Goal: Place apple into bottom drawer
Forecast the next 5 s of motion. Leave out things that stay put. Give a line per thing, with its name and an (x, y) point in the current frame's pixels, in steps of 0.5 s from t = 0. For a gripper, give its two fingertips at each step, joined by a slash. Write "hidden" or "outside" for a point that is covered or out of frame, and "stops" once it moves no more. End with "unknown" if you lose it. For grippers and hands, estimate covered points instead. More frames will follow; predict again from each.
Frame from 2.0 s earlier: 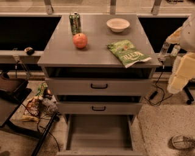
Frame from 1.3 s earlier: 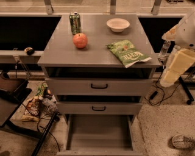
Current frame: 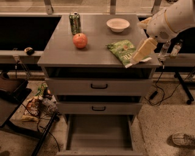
red apple: (80, 41) (80, 41) (80, 41) (80, 41) (80, 41) (80, 41) (80, 41) (80, 40) (81, 40) (82, 38) (87, 33)
robot gripper: (133, 62)/(138, 24) (128, 58)/(136, 22) (117, 47)/(131, 17) (106, 47)/(123, 20) (95, 47)/(114, 24) (84, 47)/(105, 27) (73, 47)/(94, 29) (74, 45)/(91, 31) (75, 44)/(87, 33) (76, 41)/(87, 32) (80, 37)/(92, 27)

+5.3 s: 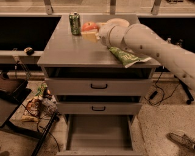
red apple: (90, 30) (103, 36) (109, 57) (110, 77) (112, 83) (113, 90) (120, 97) (125, 104) (123, 107) (122, 115) (121, 123)
robot gripper: (82, 34)/(96, 24) (94, 42)/(110, 30) (99, 62)/(116, 49) (100, 82)/(118, 69) (103, 88)/(119, 76) (105, 94)/(120, 83) (113, 102)/(124, 91) (119, 109)/(128, 98) (118, 112)/(127, 101) (117, 120)/(125, 110) (117, 129)/(124, 119)

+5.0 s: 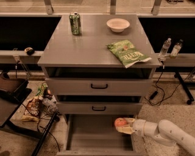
red apple: (121, 123) (121, 124) (113, 127) (103, 130) (96, 131) (90, 133) (88, 133) stops
robot gripper: (117, 129)/(124, 119) (117, 130)/(124, 119) (110, 132)/(116, 122) (100, 135)/(106, 124) (94, 136)/(99, 126) (87, 138)/(92, 127) (86, 139)/(90, 128) (86, 139)/(90, 128) (86, 140)/(91, 128) (87, 143)/(92, 125) (91, 146)/(97, 124)

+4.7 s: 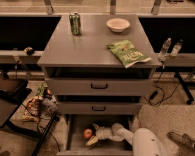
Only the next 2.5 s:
robot gripper: (87, 144)/(93, 124) (95, 146)/(101, 125) (106, 148)/(113, 126) (112, 147)/(123, 124) (118, 146)/(133, 122) (122, 145)/(140, 121)

